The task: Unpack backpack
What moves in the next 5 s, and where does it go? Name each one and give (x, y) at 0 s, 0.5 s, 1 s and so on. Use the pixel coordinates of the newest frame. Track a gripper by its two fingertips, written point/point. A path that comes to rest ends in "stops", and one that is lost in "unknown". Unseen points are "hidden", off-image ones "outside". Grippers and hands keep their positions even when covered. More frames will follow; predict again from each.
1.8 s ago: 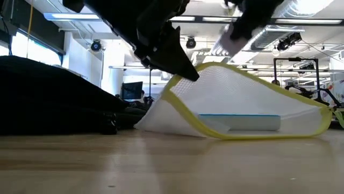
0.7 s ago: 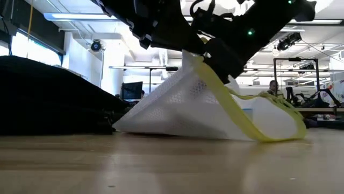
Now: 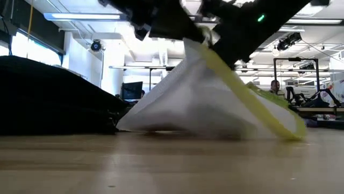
white mesh pouch with yellow trim: (212, 102) (221, 101) (219, 103) (216, 106) (213, 105) (210, 104) (209, 103) stops
pink wall charger: (218, 120) (259, 129) (256, 128) (254, 128) (232, 113) (219, 104) hidden hidden hidden hidden hidden
flat white box with blue top: hidden (226, 123) (224, 123) (220, 123) (218, 123) (216, 122) (213, 122) (210, 122) stops
purple and black packet: (304, 123) hidden hidden hidden hidden (293, 123) stops
robot's left gripper: (199, 51)/(199, 51) (192, 60)/(192, 60) (192, 60)/(192, 60) (192, 61)/(192, 61) (191, 62)/(191, 62) (193, 59)/(193, 59) (186, 63)/(186, 63) (182, 64)/(182, 64) stops
robot's right gripper: (190, 81)/(199, 76) (251, 79)/(232, 86) (248, 119)/(251, 116) (240, 135)/(250, 129) (238, 136)/(244, 133) (180, 91)/(187, 97) (169, 90)/(186, 95) (203, 59)/(205, 69) (249, 68)/(261, 65) (257, 92)/(269, 89) (273, 116)/(284, 113)

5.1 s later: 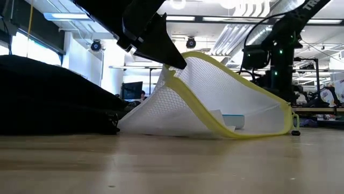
robot's left gripper: (184, 66)/(184, 66) (185, 67)/(185, 67) (185, 67)/(185, 67) (185, 68)/(185, 68) (184, 69)/(184, 69) (185, 68)/(185, 68) (193, 60)/(193, 60) (191, 60)/(191, 60) stops
robot's right gripper: (272, 121)/(283, 118) (258, 121)/(271, 119) (256, 119)/(271, 120) (256, 127)/(271, 127) (258, 123)/(264, 123) (253, 94)/(254, 98) (217, 81)/(217, 88) (173, 96)/(182, 101) (188, 85)/(195, 93) (239, 40)/(244, 47) (266, 82)/(277, 79)

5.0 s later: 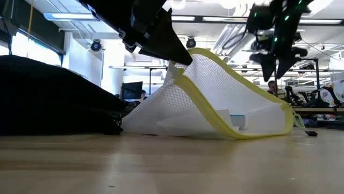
white mesh pouch with yellow trim: (208, 101) (208, 101) (208, 101) (208, 101) (208, 101) (210, 101) (203, 104) (201, 103) (204, 100) stops
gray-blue USB charger: hidden hidden hidden hidden (253, 36) (230, 70) (211, 97) (248, 117) (259, 125) stops
robot's left gripper: (190, 62)/(190, 62) (191, 63)/(191, 63) (191, 64)/(191, 64) (190, 65)/(190, 65) (191, 63)/(191, 63) (196, 54)/(196, 54) (195, 54)/(195, 54) (195, 54)/(195, 54) (193, 55)/(193, 55) stops
robot's right gripper: (266, 82)/(277, 79) (267, 112)/(276, 108) (272, 122)/(276, 120) (257, 101)/(260, 100) (245, 30)/(243, 38) (199, 67)/(202, 70) (184, 94)/(191, 97) (178, 85)/(186, 91) (210, 67)/(212, 74) (238, 105)/(242, 107) (226, 107)/(232, 109)

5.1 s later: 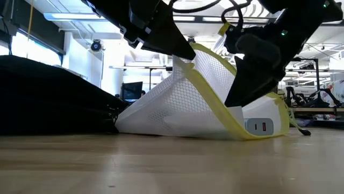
white mesh pouch with yellow trim: (205, 99) (204, 101) (205, 101) (204, 101) (194, 103) (184, 104) (184, 104) stops
gray-blue USB charger: (259, 127) (256, 126) (260, 125) (270, 124) hidden hidden hidden hidden hidden hidden hidden
robot's left gripper: (193, 56)/(193, 56) (191, 59)/(191, 59) (191, 58)/(191, 58) (191, 59)/(191, 59) (190, 58)/(190, 58) (183, 63)/(183, 63) (183, 62)/(183, 62) (182, 63)/(182, 63) stops
robot's right gripper: (226, 107)/(233, 109) (235, 118)/(248, 122) (245, 136)/(258, 134) (242, 127)/(251, 124) (180, 96)/(192, 100) (169, 92)/(187, 94) (195, 96)/(203, 97) (175, 100)/(188, 100) (264, 82)/(249, 85) (272, 103)/(268, 92) (279, 123)/(278, 117)

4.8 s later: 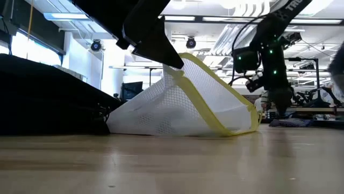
white mesh pouch with yellow trim: (185, 102) (185, 102) (185, 102) (185, 102) (185, 103) (185, 103) (186, 103) (191, 101) (190, 102) (185, 106) (185, 110)
purple and black packet: (293, 123) (287, 122) (275, 121) (263, 121) (263, 121) (266, 121) (265, 84) (240, 81) (185, 97) (188, 107) (214, 117)
robot's left gripper: (181, 65)/(181, 65) (182, 65)/(182, 65) (181, 66)/(181, 66) (181, 65)/(181, 65) (182, 69)/(182, 69) (182, 70)/(182, 70) (182, 70)/(182, 70) (189, 60)/(189, 60) (186, 62)/(186, 62) (166, 84)/(166, 84) (161, 91)/(161, 91)
robot's right gripper: (282, 116)/(280, 109) (281, 125)/(281, 123) (260, 106)/(260, 106) (256, 92)/(256, 92) (262, 110)/(255, 105) (269, 124)/(265, 122) (296, 96)/(296, 96) (247, 84)/(247, 84) (200, 98)/(200, 98) (195, 95)/(197, 94) (240, 80)/(227, 73)

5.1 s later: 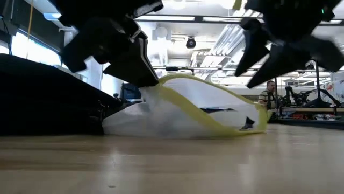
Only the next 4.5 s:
white mesh pouch with yellow trim: (185, 110) (191, 112) (192, 111) (204, 110) (207, 110) (210, 108) (210, 107) (208, 107) (207, 105) (206, 105)
flat white box with blue top: hidden (204, 115) hidden hidden (202, 121) (207, 121) (208, 121) (208, 121) (211, 120) (216, 120)
gray-blue USB charger: hidden hidden hidden hidden (192, 122) (199, 122) (201, 122) (201, 122) (209, 121) (218, 121)
purple and black packet: (220, 119) (240, 121) (241, 122) (249, 122) (253, 123) (255, 123) (254, 122) (252, 122) (226, 106) (197, 99)
robot's left gripper: (161, 93)/(161, 93) (160, 95)/(160, 95) (163, 99)/(163, 99) (161, 103)/(161, 103) (167, 97)/(167, 97) (183, 82)/(183, 82) (183, 82)/(183, 82) (183, 81)/(183, 81) (187, 72)/(187, 72) (188, 68)/(188, 68)
robot's right gripper: (246, 86)/(235, 76) (286, 113)/(271, 105) (267, 123)/(257, 116) (284, 124)/(284, 124) (298, 89)/(298, 89) (273, 101)/(268, 98) (267, 111)/(268, 107) (266, 130)/(266, 126) (227, 99)/(227, 99) (203, 106)/(203, 106)

